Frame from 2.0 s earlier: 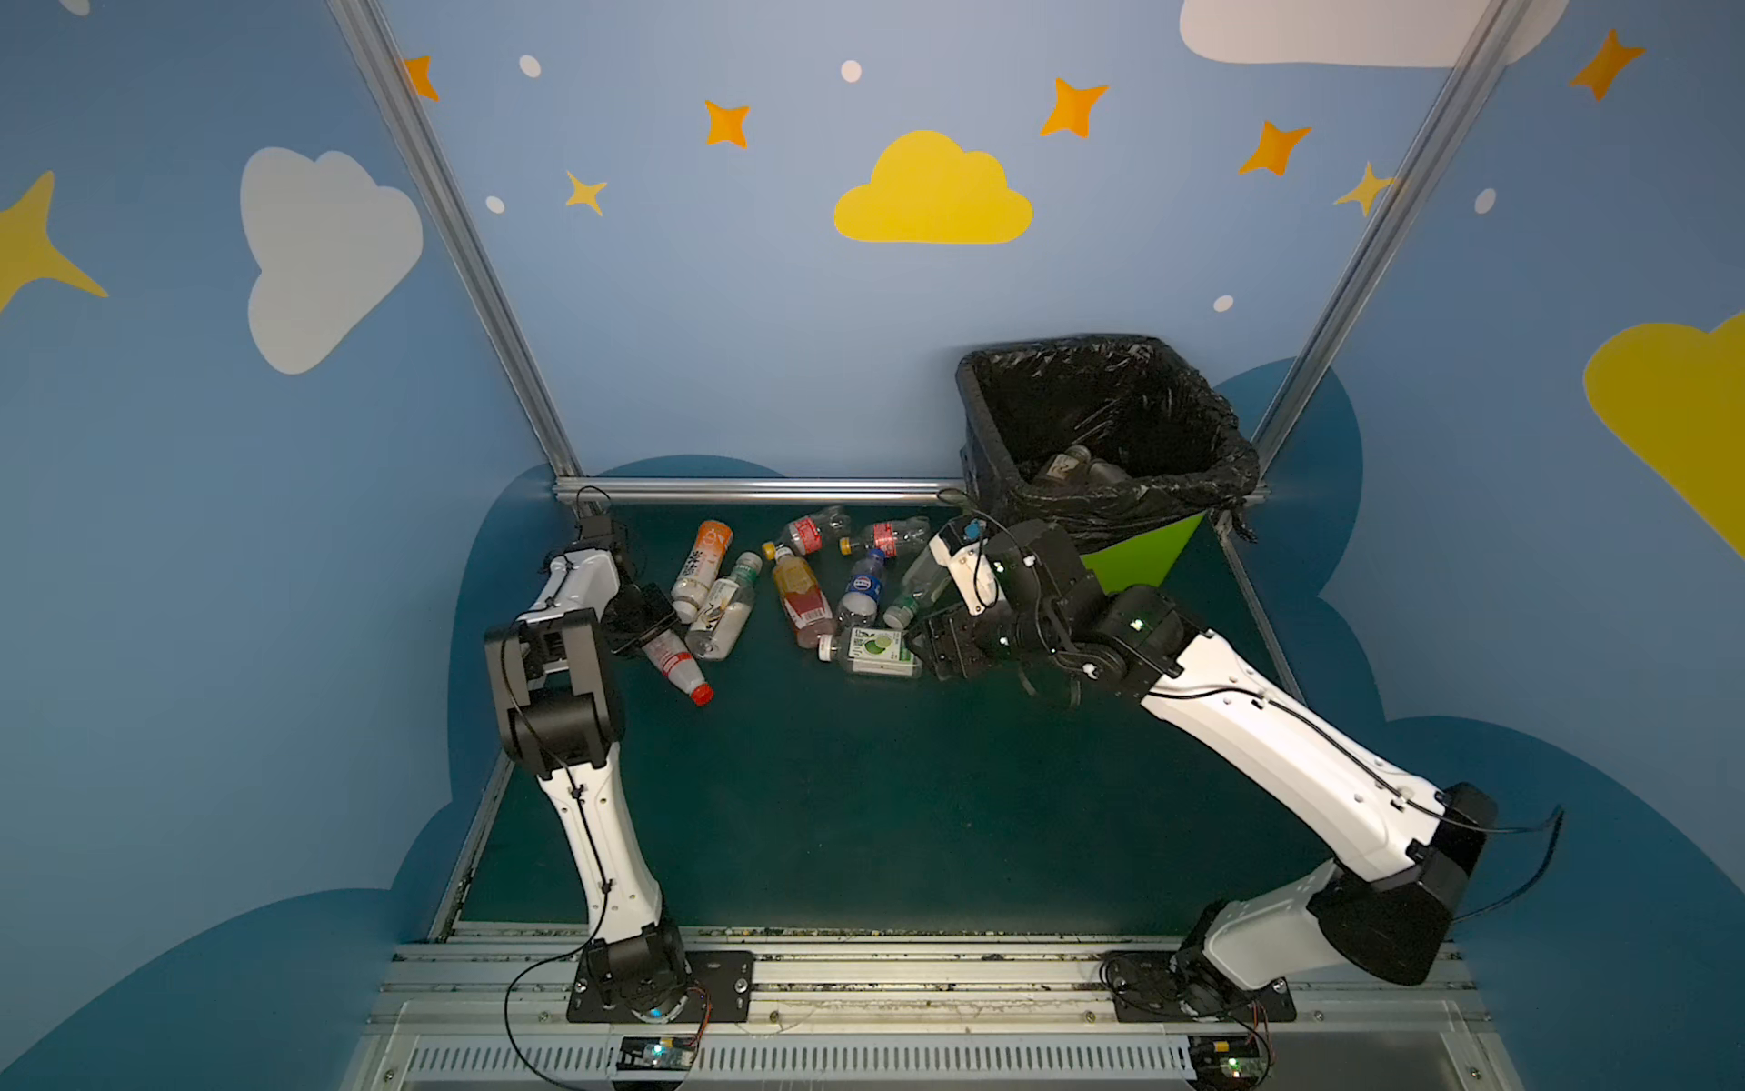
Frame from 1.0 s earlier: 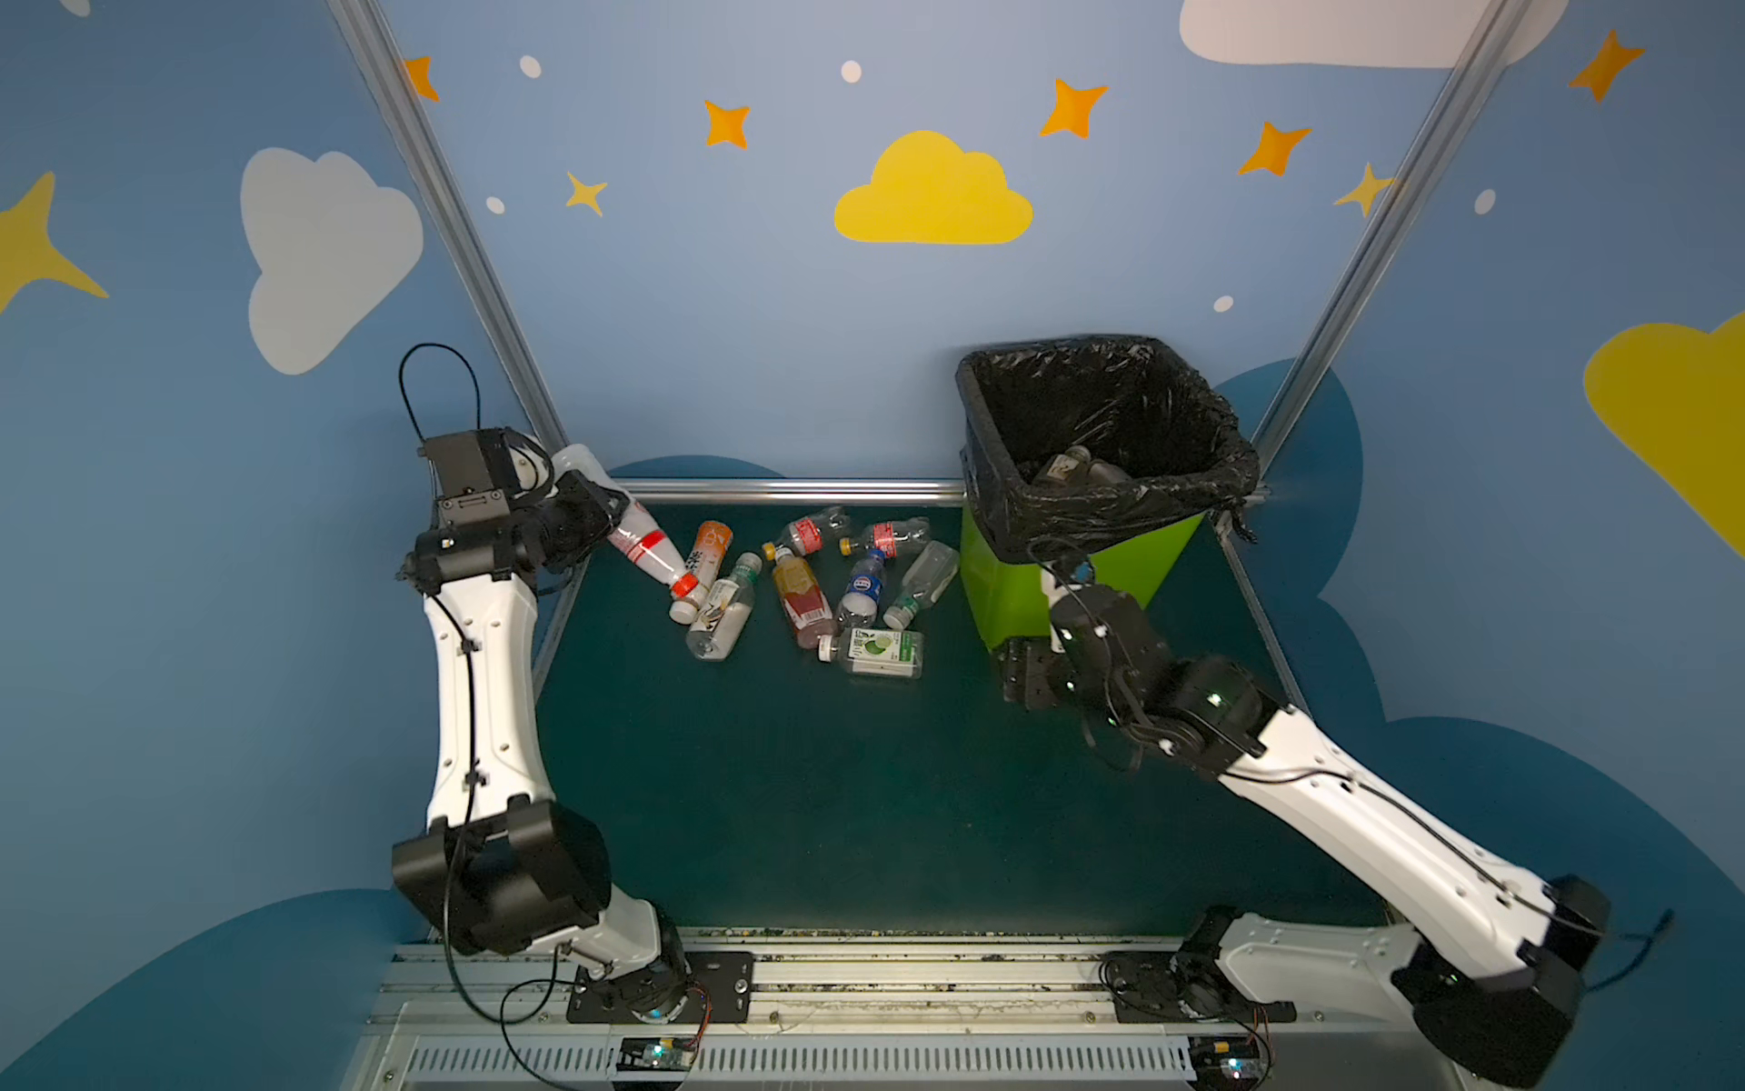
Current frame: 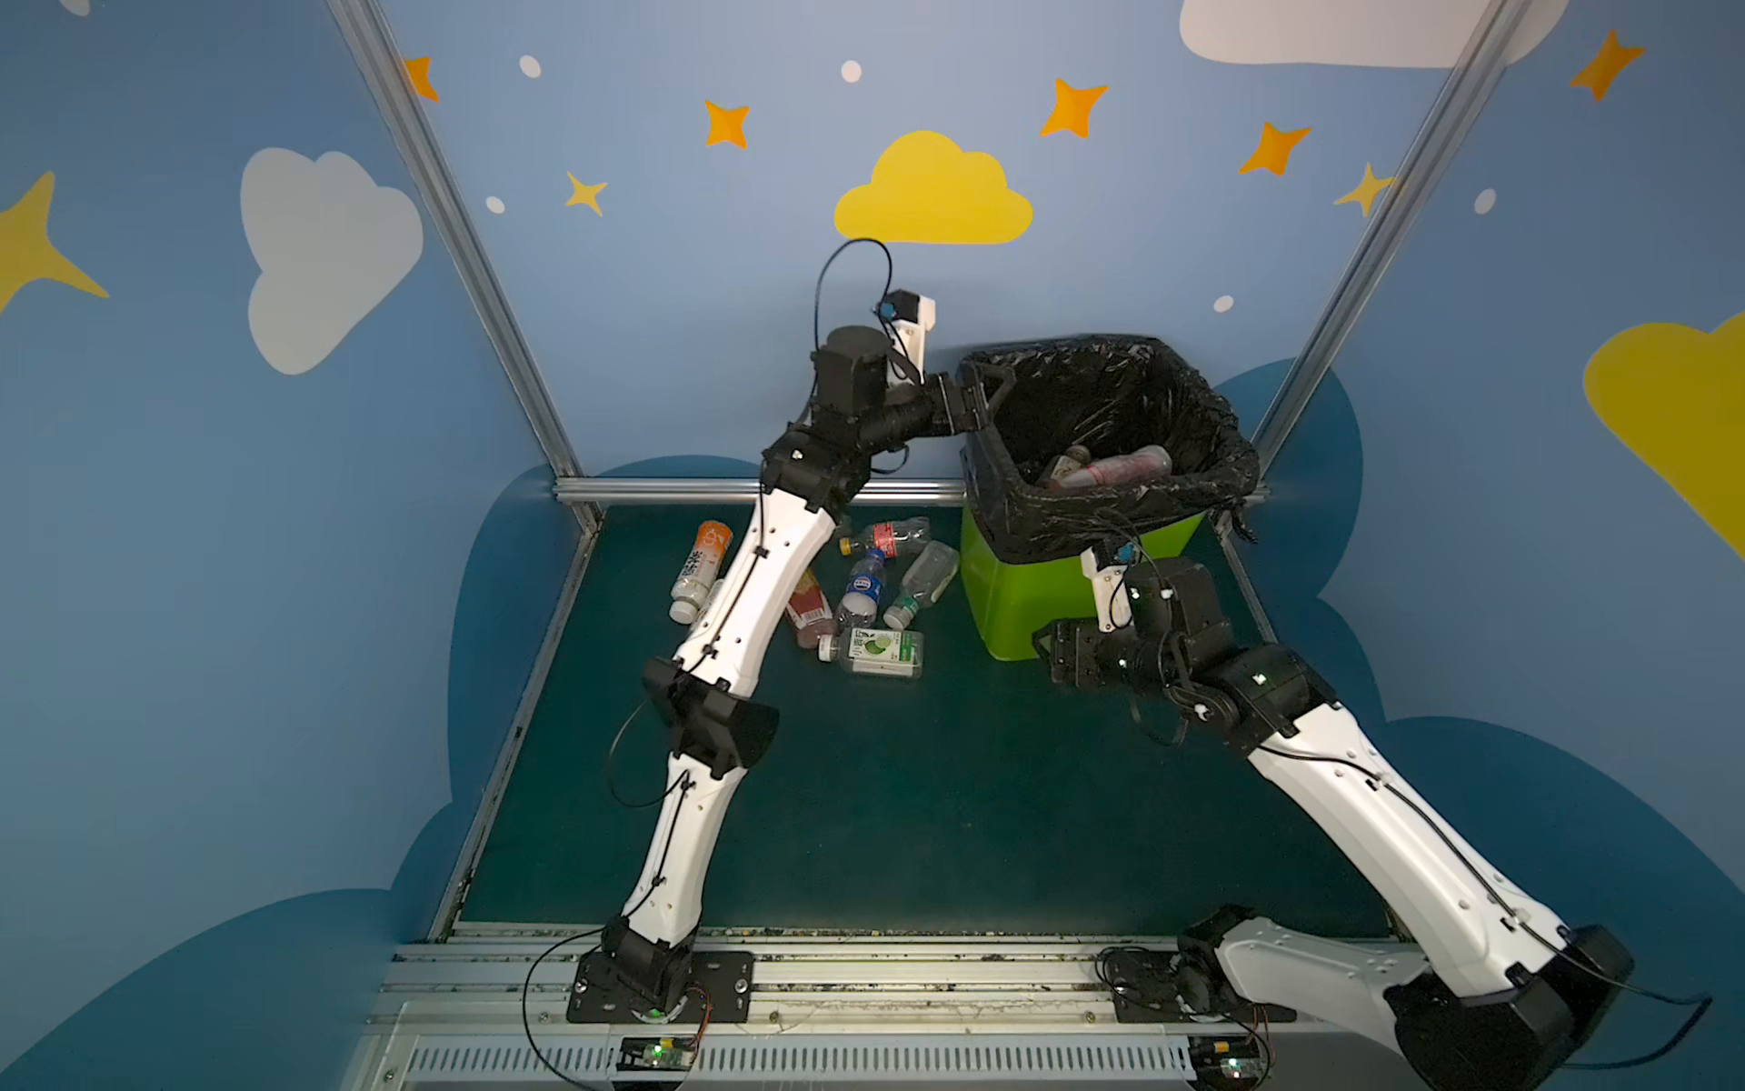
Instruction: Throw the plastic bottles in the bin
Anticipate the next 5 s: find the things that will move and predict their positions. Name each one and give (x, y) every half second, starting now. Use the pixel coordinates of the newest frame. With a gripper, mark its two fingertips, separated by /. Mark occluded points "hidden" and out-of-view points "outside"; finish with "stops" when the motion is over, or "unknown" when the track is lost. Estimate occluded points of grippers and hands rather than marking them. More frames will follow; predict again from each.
white bottle with red cap: (1112, 472) (1082, 453) (1080, 472) (1080, 472) (1080, 472) (1080, 472) (1080, 472) (1080, 472) (1080, 472) hidden hidden
square bottle with lime label: (872, 652) (872, 652) (872, 652) (872, 652) (872, 652) (872, 652) (871, 654) (866, 667) (838, 573) hidden hidden
robot's left gripper: (955, 375)/(1010, 368) (769, 463)/(836, 440) (703, 654)/(760, 610) (684, 675)/(732, 623) (675, 675)/(720, 620) (661, 664)/(705, 608) (655, 660)/(698, 603) (650, 661)/(692, 603) (640, 660)/(685, 605) (625, 636)/(675, 584) (694, 658)/(748, 619)
robot's right gripper: (1035, 638)/(1088, 632) (984, 654)/(1030, 641) (887, 658)/(925, 631) (873, 673)/(901, 633) (871, 664)/(895, 620) (867, 665)/(892, 624) (865, 669)/(889, 630) (861, 687)/(876, 657) (836, 649)/(853, 610) (1020, 357)/(1101, 330) (1030, 461)/(1106, 425)

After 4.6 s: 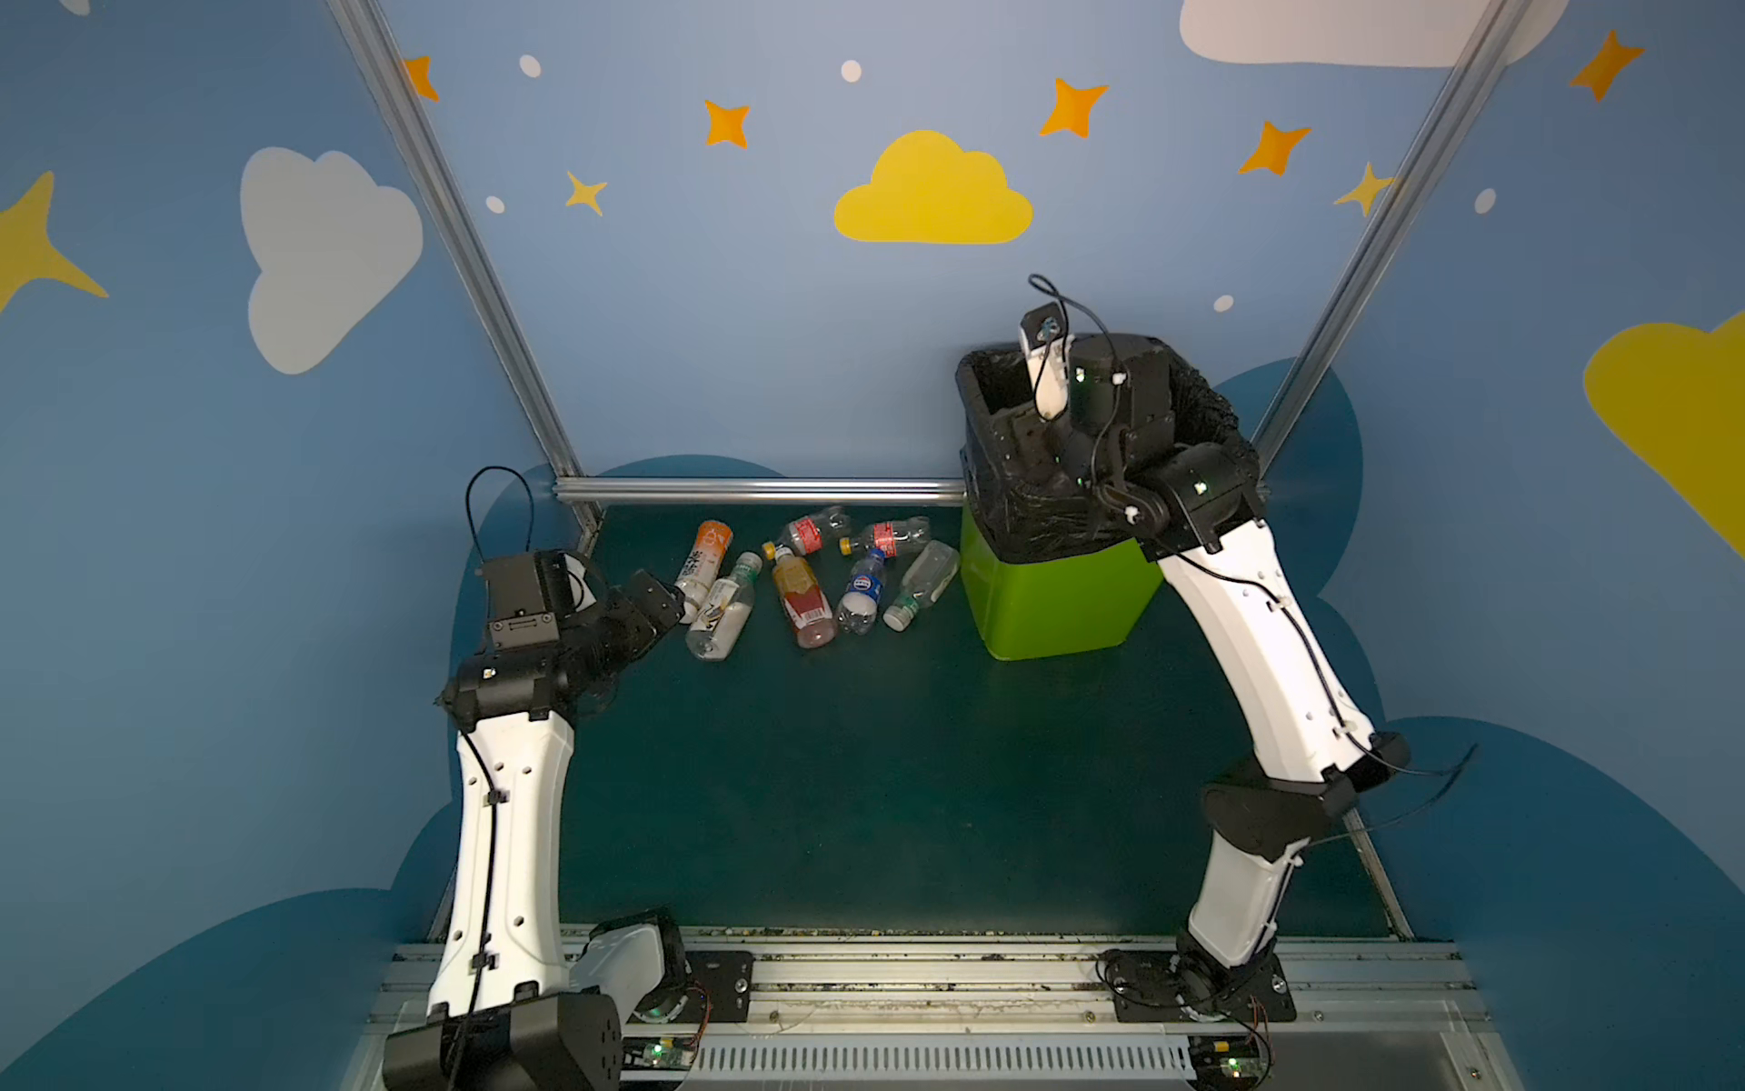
clear bottle with white label and green neck: (723, 608) (723, 608) (723, 608) (723, 608) (723, 608) (724, 610) (727, 606) (747, 533) (876, 370) (1078, 438) (1052, 451)
robot's left gripper: (629, 644)/(679, 592) (707, 658)/(762, 621) (697, 602)/(755, 575) (697, 595)/(753, 575) (692, 611)/(747, 593) (696, 614)/(749, 597) (716, 613)/(745, 604) (713, 564)/(742, 549) (888, 301)/(931, 287) (891, 364)/(945, 342) (741, 556)/(807, 531)
robot's right gripper: (1008, 412)/(1084, 382) (991, 522)/(1056, 480) (949, 688)/(998, 658) (954, 730)/(1003, 704) (954, 732)/(1004, 707) (951, 727)/(1003, 704) (954, 726)/(1007, 703) (957, 735)/(1010, 713) (957, 745)/(1009, 722) (975, 756)/(1026, 732) (924, 692)/(973, 669)

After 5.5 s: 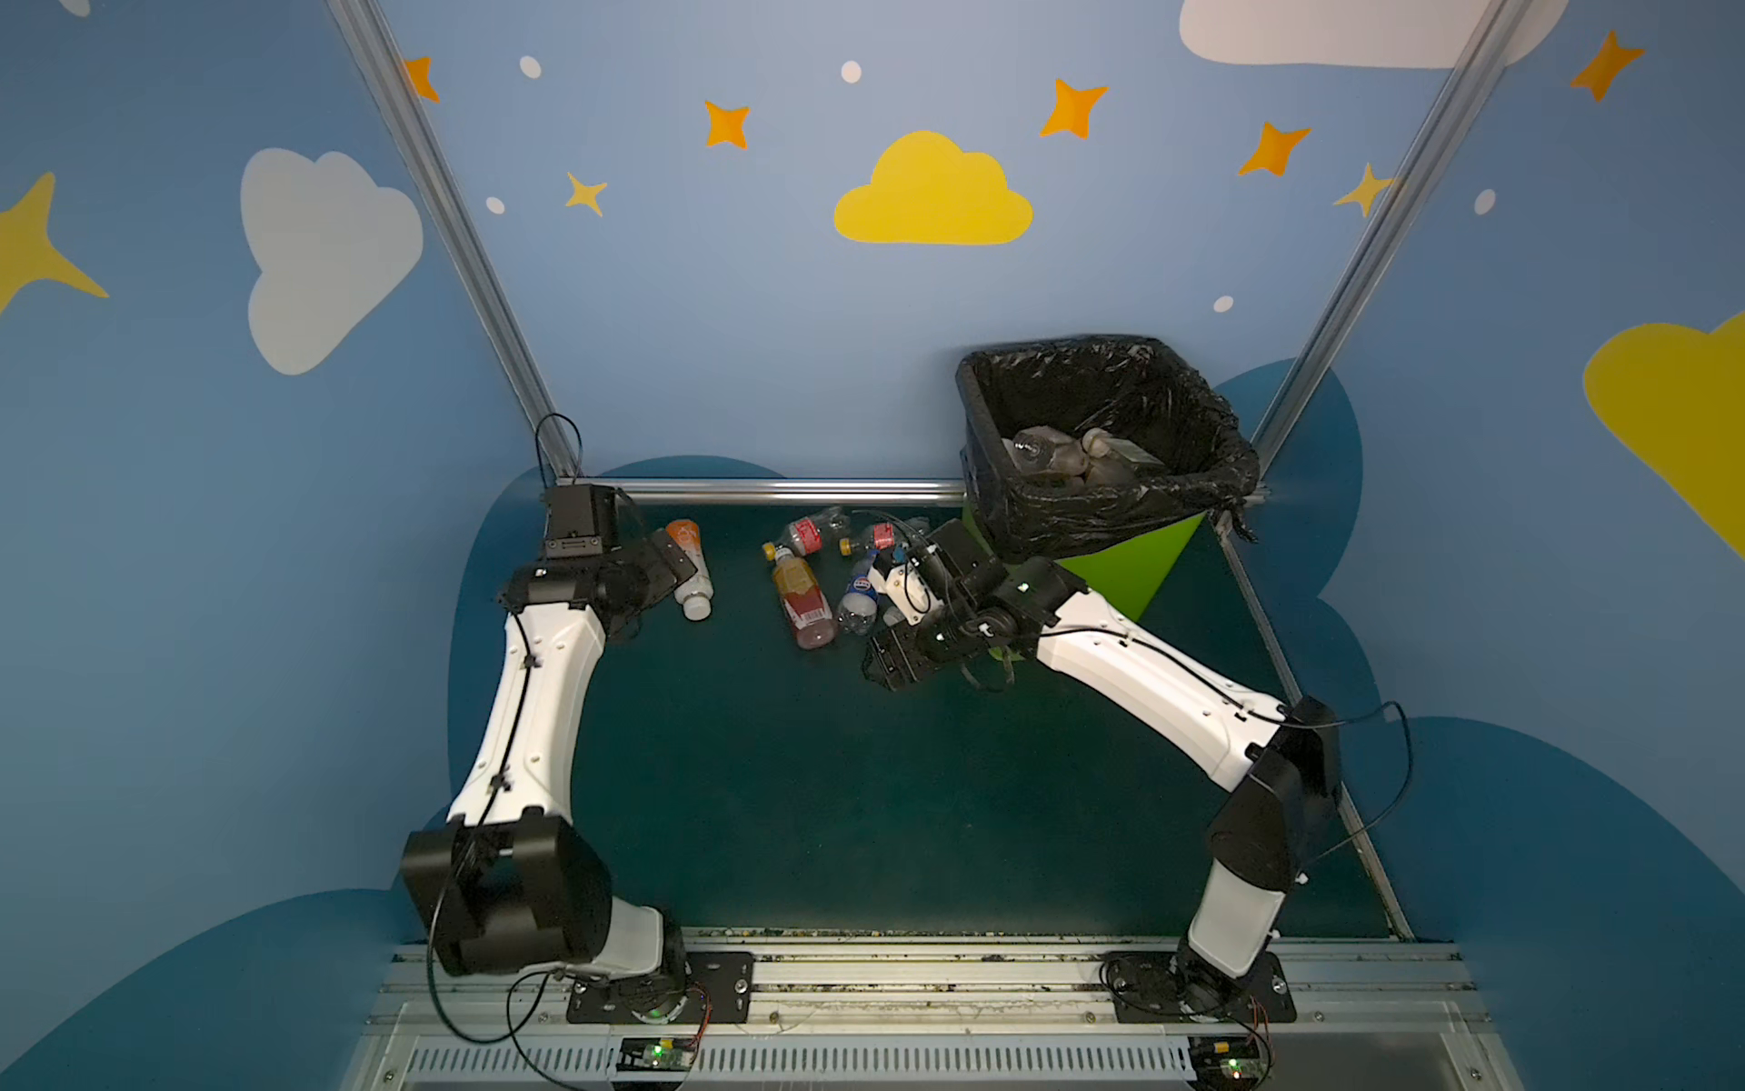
orange and white bottle: (687, 567) (687, 567) (687, 567) (687, 567) (690, 567) (694, 567) (703, 569) (863, 522) (1076, 457) (1039, 471) (1025, 466)
robot's left gripper: (625, 604)/(680, 558) (638, 559)/(684, 523) (649, 543)/(691, 513) (659, 561)/(699, 534) (671, 572)/(705, 549) (681, 567)/(701, 552) (690, 574)/(708, 560) (709, 434)/(730, 418) (954, 383)/(998, 362) (794, 384)/(865, 363) (697, 646)/(756, 605)
robot's right gripper: (864, 672)/(909, 649) (889, 719)/(930, 691) (889, 720)/(933, 694) (885, 714)/(931, 688) (892, 720)/(937, 693) (897, 722)/(942, 694) (913, 729)/(958, 701) (946, 707)/(995, 685) (965, 719)/(1013, 695) (965, 713)/(1011, 687) (871, 660)/(913, 634)

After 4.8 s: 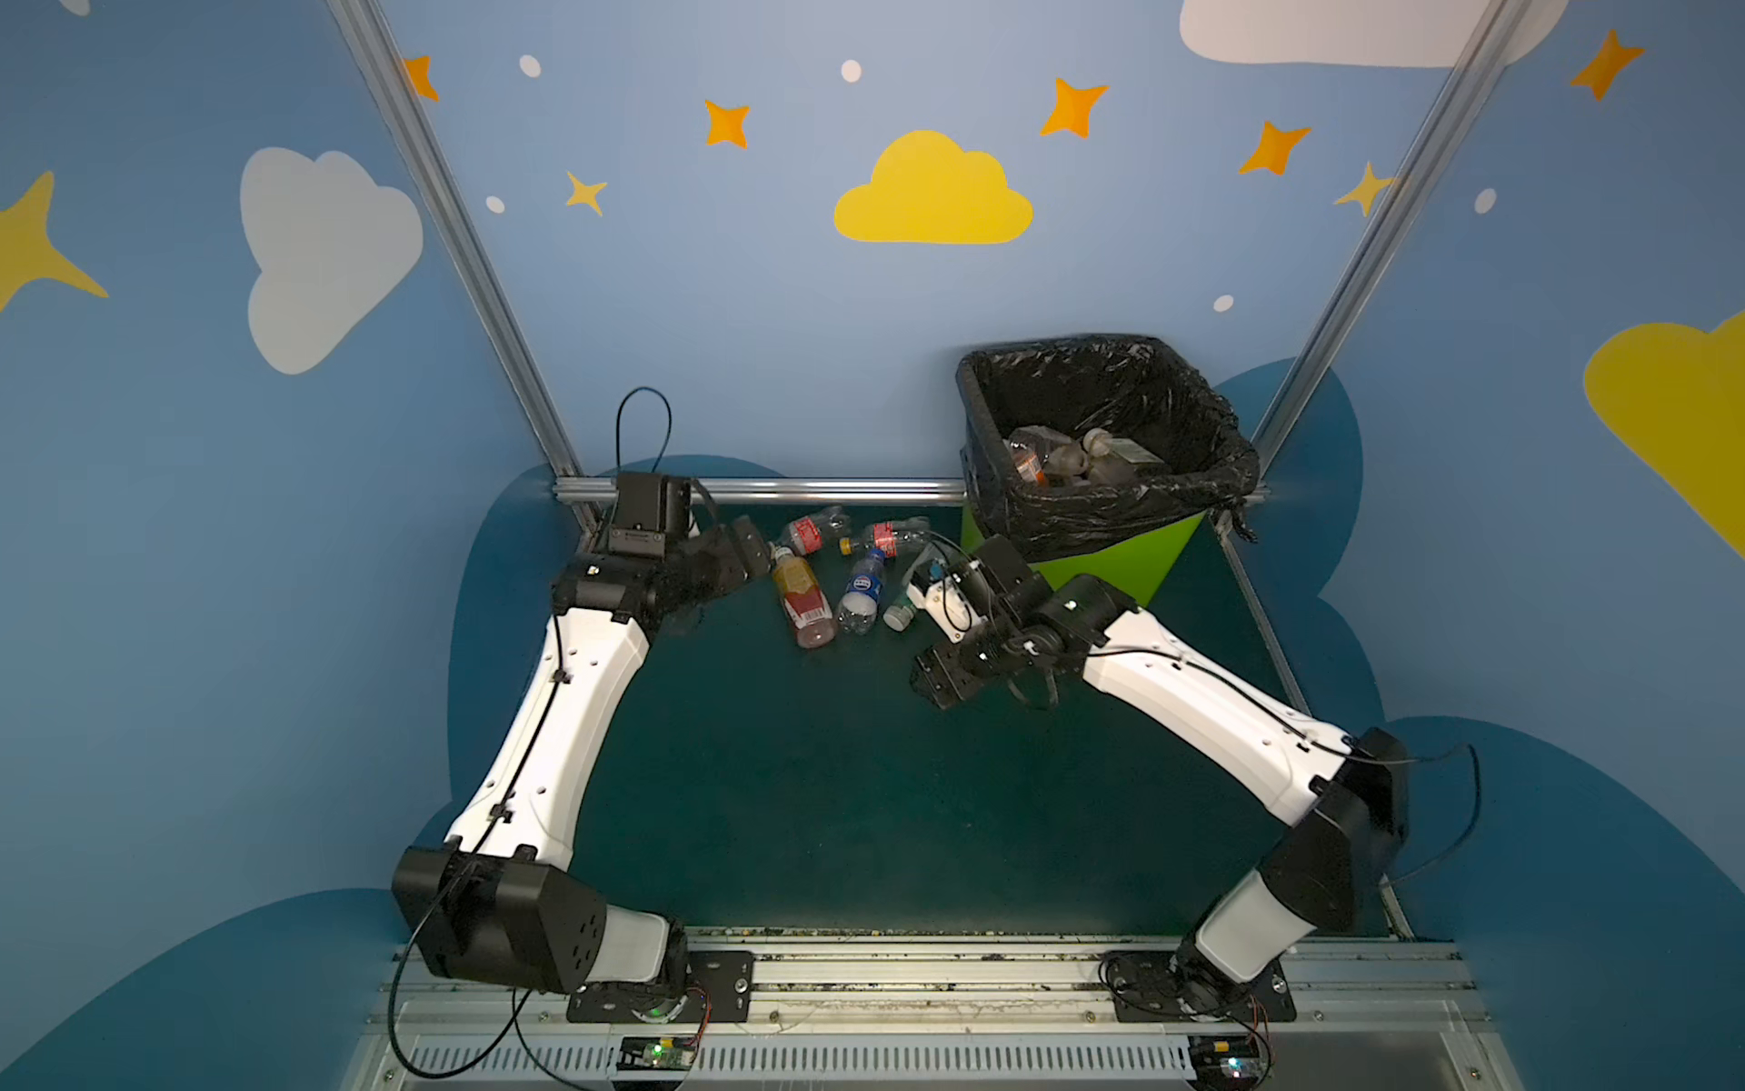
gold and red tea bottle: (799, 595) (799, 595) (799, 595) (799, 595) (799, 595) (799, 595) (788, 588) (890, 344) (1079, 307) (1131, 426) (1134, 434)
robot's left gripper: (706, 577)/(767, 542) (698, 672)/(752, 627) (695, 655)/(743, 609) (684, 656)/(731, 609) (675, 653)/(719, 605) (662, 658)/(705, 607) (660, 658)/(703, 607) (651, 639)/(695, 589) (686, 615)/(737, 572) (782, 624)/(837, 596) (861, 577)/(914, 564)
robot's right gripper: (912, 686)/(954, 658) (835, 638)/(877, 618) (806, 620)/(853, 605) (786, 607)/(833, 588) (786, 615)/(833, 594) (794, 624)/(833, 607) (800, 627)/(830, 610) (827, 447)/(867, 422) (1046, 427)/(1125, 405) (1119, 458)/(1201, 438) (1089, 626)/(1138, 618)

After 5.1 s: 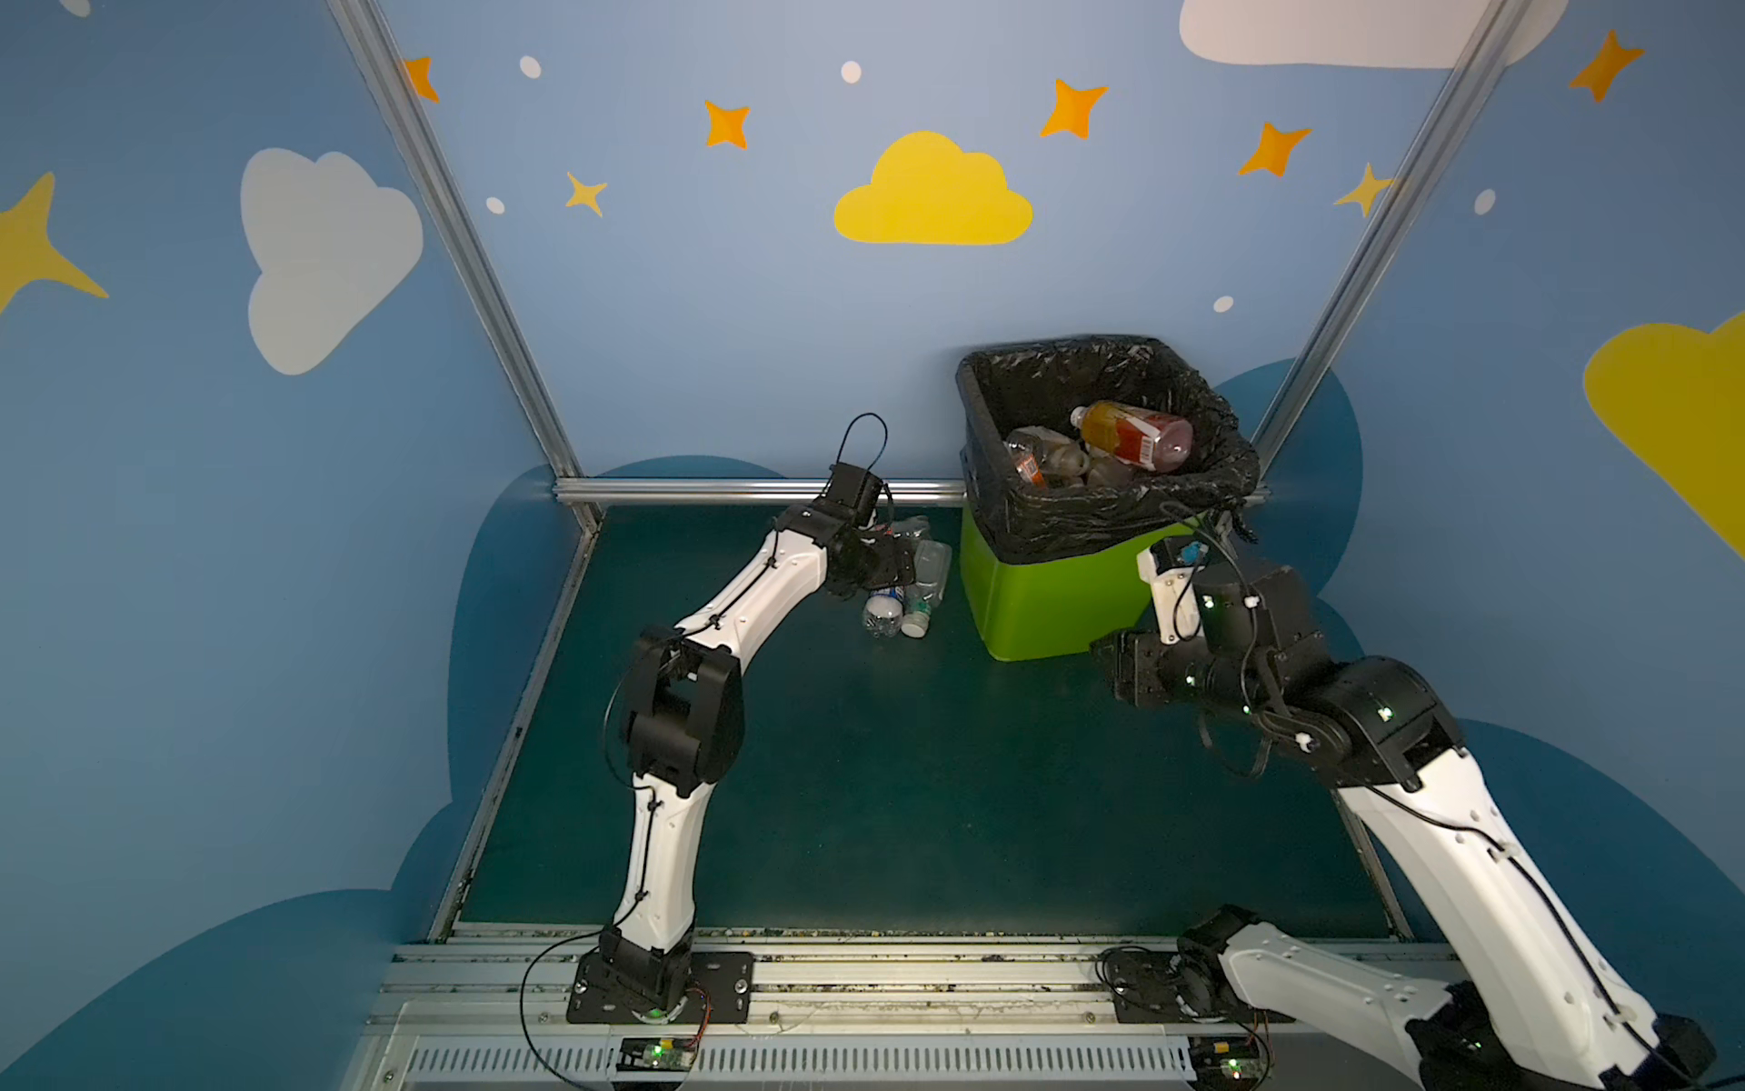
bottle with blue label and cap: (886, 592) (886, 592) (882, 592) (876, 592) (915, 535) (1022, 394) (1077, 431) (1086, 455) (1074, 466) stops
robot's left gripper: (861, 576)/(913, 565) (863, 574)/(909, 569) (866, 586)/(901, 583) (868, 595)/(902, 592) (835, 589)/(863, 584) (940, 322)/(980, 317) (930, 376)/(995, 368) (745, 527)/(810, 504) (713, 662)/(772, 627) (677, 666)/(731, 625) (676, 662)/(728, 620)
robot's right gripper: (1093, 646)/(1138, 641) (1100, 671)/(1145, 667) (1106, 671)/(1152, 667) (1116, 675)/(1165, 672) (1124, 673)/(1175, 670) (1107, 665)/(1156, 661) (1104, 663)/(1154, 659) (993, 671)/(1046, 659) (899, 638)/(958, 625) (895, 588)/(951, 580) (899, 578)/(953, 579)

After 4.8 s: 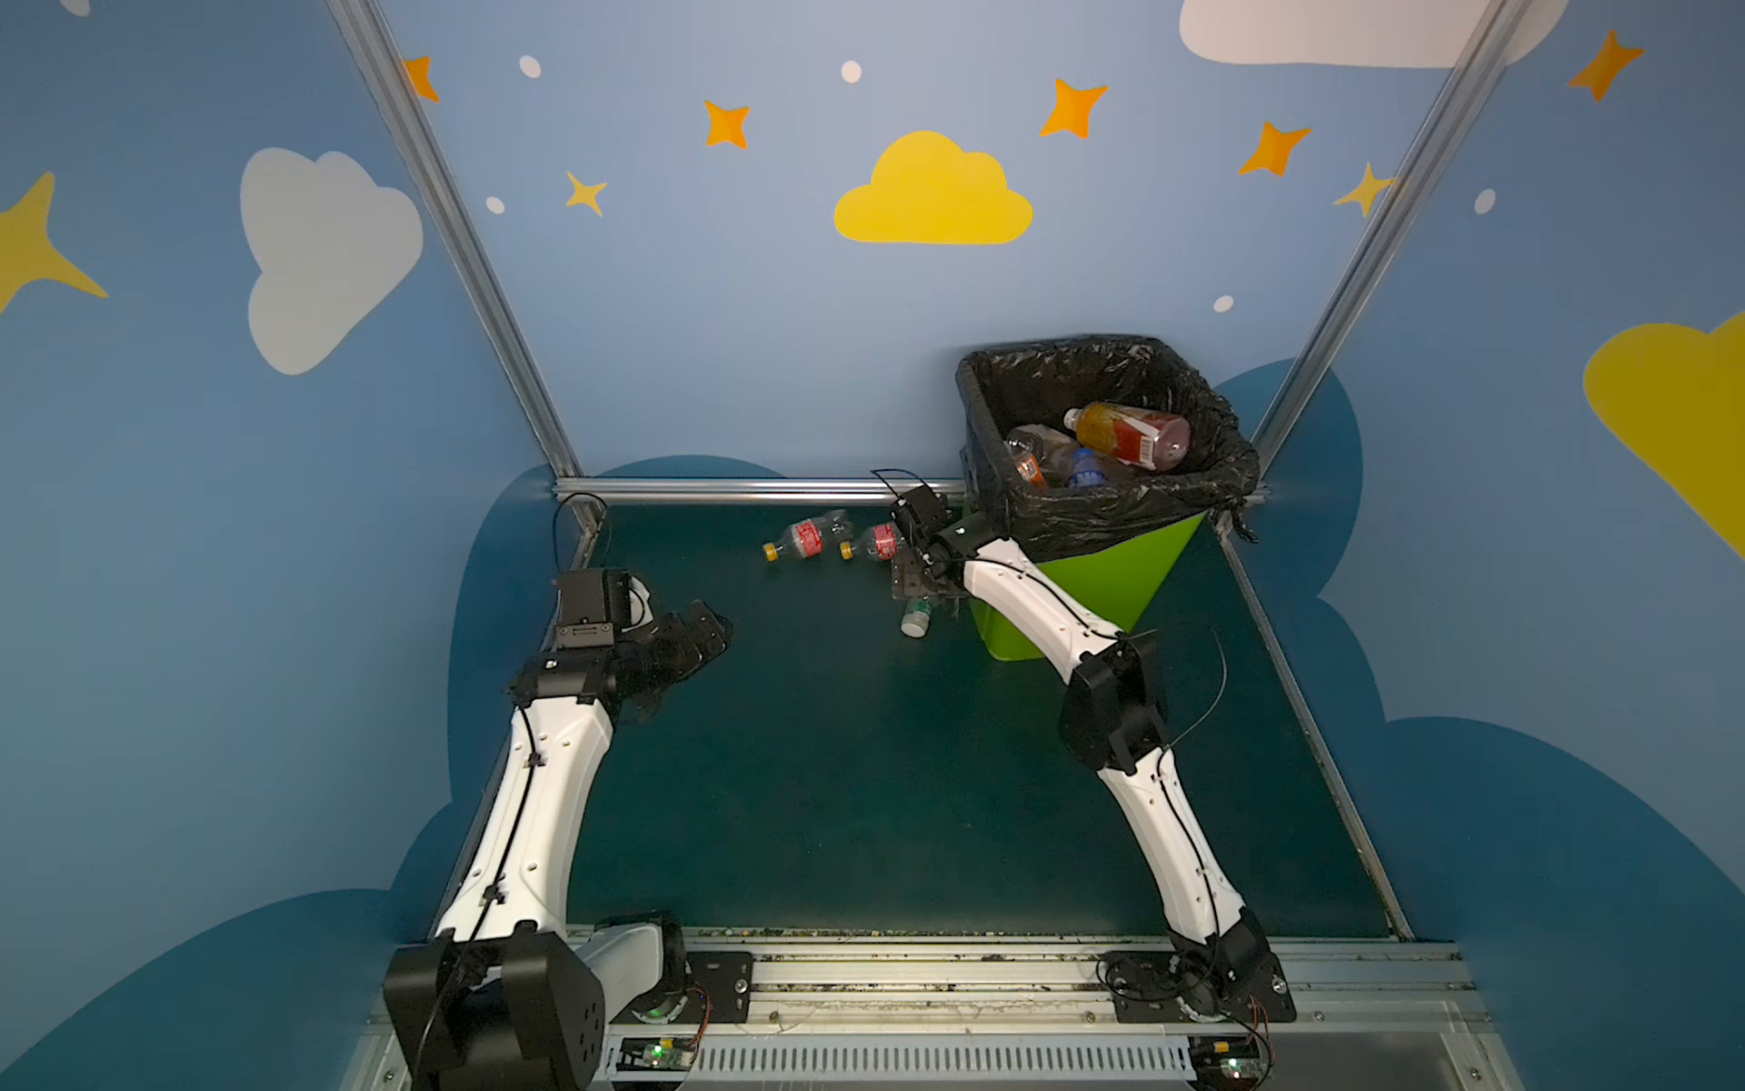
clear square bottle with green band: (924, 586) (922, 586) (914, 553) (901, 496) (888, 440) (947, 426) (1054, 441) (1119, 450) stops
robot's left gripper: (678, 666)/(730, 624) (670, 662)/(721, 619) (664, 662)/(714, 617) (664, 660)/(712, 613) (659, 644)/(707, 597) (667, 614)/(718, 570) (689, 612)/(742, 571) (752, 546)/(805, 517) (764, 512)/(819, 504) (766, 518)/(817, 514) (766, 533)/(815, 529)
robot's right gripper: (906, 581)/(961, 580) (901, 578)/(952, 581) (906, 574)/(945, 577) (904, 583)/(933, 583) (795, 595)/(816, 577) (994, 310)/(1056, 288) (1107, 405)/(1200, 382) (1054, 537)/(1113, 513) (1009, 618)/(1051, 602) (986, 621)/(1025, 608) (983, 612)/(1023, 601)

